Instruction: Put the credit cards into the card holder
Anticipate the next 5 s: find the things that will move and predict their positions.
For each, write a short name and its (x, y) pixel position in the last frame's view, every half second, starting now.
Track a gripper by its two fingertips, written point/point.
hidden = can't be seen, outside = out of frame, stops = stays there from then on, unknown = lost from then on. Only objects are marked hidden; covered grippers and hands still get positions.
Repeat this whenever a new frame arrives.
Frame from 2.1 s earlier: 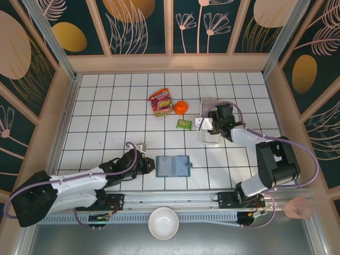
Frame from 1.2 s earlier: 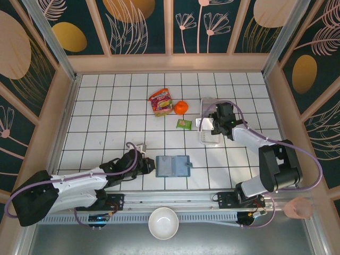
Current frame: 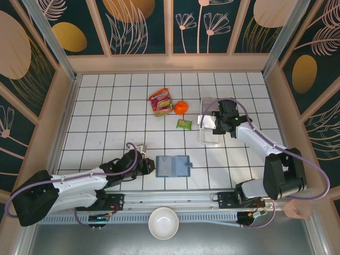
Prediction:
white credit card: hidden hidden (189, 130) (181, 159) (177, 161) (177, 162) (177, 163) (176, 163) (176, 165) (174, 167) (168, 167)
robot's left gripper: (154, 164)/(155, 164) (154, 164)/(155, 164) (154, 164)/(156, 163) (161, 163)/(161, 163) (160, 164)/(160, 164) stops
robot's right gripper: (211, 122)/(211, 122) (206, 124)/(206, 124) (191, 128)/(191, 128) (183, 156)/(183, 156) (180, 159)/(180, 159) (179, 160)/(179, 160) (181, 160)/(181, 160) (179, 160)/(179, 160) (178, 164)/(178, 164) (178, 166)/(178, 167) (172, 165)/(172, 165)

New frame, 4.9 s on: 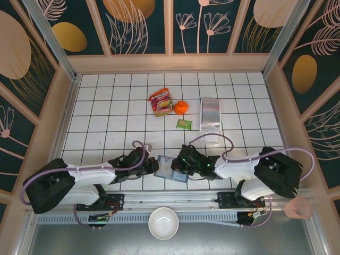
white credit card: (169, 167) (163, 167) (162, 166) (162, 166) (162, 166) (164, 167) (168, 165) hidden hidden hidden hidden
robot's left gripper: (158, 165)/(158, 165) (155, 165)/(156, 165) (150, 165)/(155, 164) (150, 167)/(155, 166) (150, 166)/(156, 165) (153, 168)/(159, 167) (162, 163)/(167, 163) (179, 165)/(183, 165) (177, 164)/(180, 164) (172, 164)/(172, 164) (172, 168)/(172, 168)
robot's right gripper: (173, 166)/(173, 166) (168, 165)/(169, 165) (168, 157)/(178, 159) (182, 167)/(193, 168) (191, 169)/(192, 169) (193, 169)/(193, 169) (194, 170)/(194, 170) (193, 169)/(193, 169) (191, 167)/(194, 167) (190, 165)/(192, 165) (191, 165)/(191, 165)

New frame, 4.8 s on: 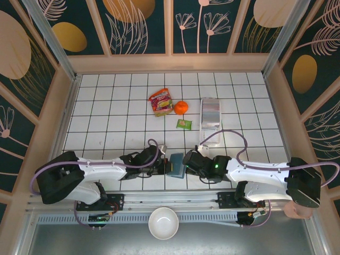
blue card holder: (176, 166) (177, 166) (179, 166) (179, 166) (179, 166) (179, 166) (179, 166) (179, 166) (181, 166) (183, 166) (185, 165)
robot's left gripper: (171, 167)/(171, 167) (176, 169)/(176, 169) (177, 169)/(177, 169) (177, 169)/(177, 169) (177, 169)/(177, 169) (177, 169)/(177, 169) (177, 169)/(177, 169) (177, 169)/(177, 169) (176, 169)/(176, 169) (174, 167)/(174, 167) (168, 161)/(170, 161)
robot's right gripper: (191, 165)/(191, 165) (190, 165)/(190, 165) (184, 164)/(184, 164) (183, 165)/(183, 165) (182, 165)/(182, 165) (184, 164)/(184, 164) (182, 163)/(182, 163) (182, 164)/(182, 164) (181, 164)/(181, 164) (180, 164)/(180, 164) (180, 158)/(188, 161)

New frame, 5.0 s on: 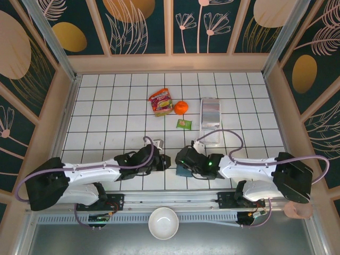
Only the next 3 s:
robot's left gripper: (168, 161)/(170, 161) (133, 126)/(152, 123) (87, 124)/(106, 114) (81, 130)/(100, 122) (87, 122)/(105, 117) (86, 120)/(105, 115) unknown
robot's right gripper: (180, 157)/(188, 161) (180, 126)/(198, 126) (227, 116)/(248, 119) (227, 122)/(246, 124) (231, 112)/(250, 116) (232, 113)/(250, 117) unknown

